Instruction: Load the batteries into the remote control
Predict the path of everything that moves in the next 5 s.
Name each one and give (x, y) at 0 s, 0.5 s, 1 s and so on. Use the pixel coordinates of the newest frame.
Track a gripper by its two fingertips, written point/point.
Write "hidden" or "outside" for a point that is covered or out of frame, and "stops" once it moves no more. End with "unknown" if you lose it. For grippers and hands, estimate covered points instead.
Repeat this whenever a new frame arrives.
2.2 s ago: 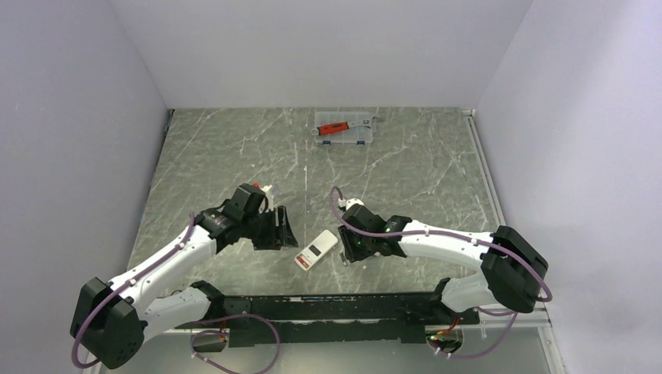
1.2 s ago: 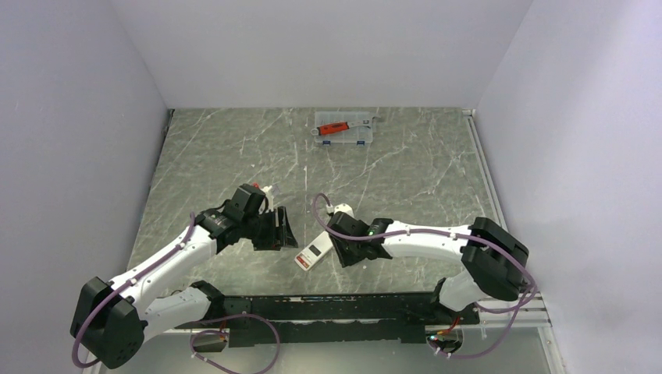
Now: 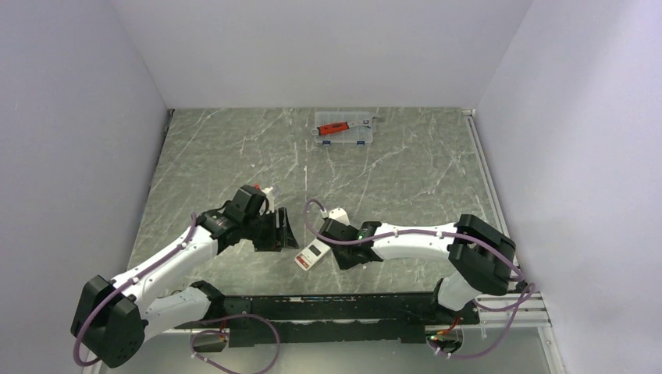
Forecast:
robot's left gripper: (282, 248)/(297, 245) (284, 251)/(300, 248) (293, 250)/(304, 248) (297, 256)/(302, 255) (300, 258)/(303, 257) (300, 256)/(304, 255) (293, 259)/(299, 258) (285, 261)/(295, 259) stops
robot's right gripper: (343, 263)/(345, 262) (341, 263)/(343, 262) (336, 267)/(338, 265) (331, 266)/(333, 265) (325, 267)/(326, 266) (324, 269)/(326, 267) (322, 268)/(324, 266) (320, 268)/(321, 266) stops

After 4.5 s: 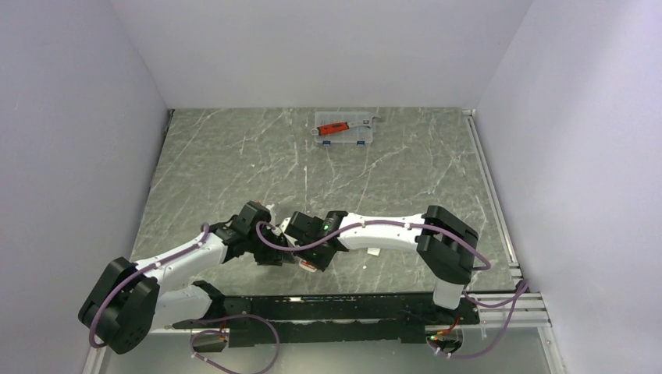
robot's left gripper: (282, 262)/(293, 260) (282, 262)/(294, 260) (286, 260)/(297, 258) (294, 256)/(302, 254) stops

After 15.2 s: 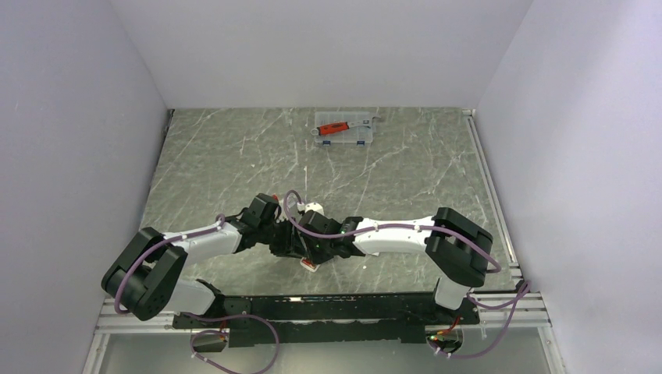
robot's left gripper: (303, 255)/(307, 254) (302, 257)/(307, 256) (302, 258)/(307, 257) (304, 258)/(308, 257) (304, 258)/(308, 257) (304, 259)/(308, 257) (303, 259)/(307, 258) (302, 255)/(307, 254) (303, 248)/(313, 247) (312, 239)/(322, 237) (315, 235)/(325, 234)
robot's right gripper: (311, 260)/(311, 260) (317, 260)/(317, 260) (318, 257)/(318, 256) (317, 262)/(318, 262) (317, 263)/(318, 263) (316, 263)/(317, 263) (320, 255)/(326, 253) (339, 244)/(351, 240) (355, 242)/(375, 238) (359, 241)/(383, 239) (358, 238)/(381, 236)

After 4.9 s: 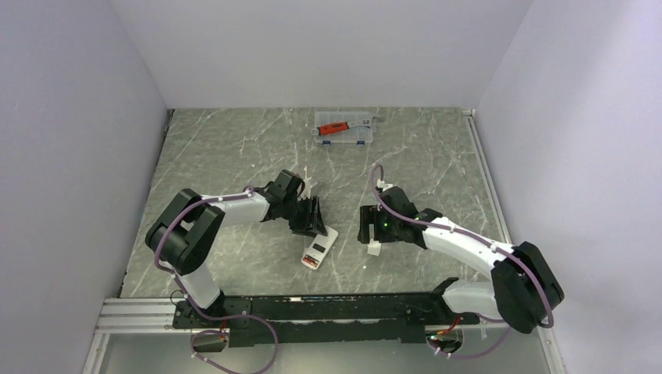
robot's left gripper: (316, 235)/(326, 234) (309, 236)/(319, 235) (305, 239)/(316, 238) (302, 241)/(313, 241) (300, 243)/(311, 242) (299, 243)/(309, 243) (297, 245)/(308, 244) (298, 245)/(309, 244) (300, 248)/(311, 247) (306, 256)/(317, 255) (309, 260)/(320, 259)
robot's right gripper: (359, 238)/(382, 236) (357, 239)/(380, 237) (359, 243)/(379, 241) (357, 251)/(376, 249) (354, 255)/(375, 251) (357, 256)/(377, 252) (361, 257)/(377, 254) (361, 258)/(375, 255) (365, 259)/(374, 257) (361, 260)/(380, 255) (358, 255)/(379, 249)

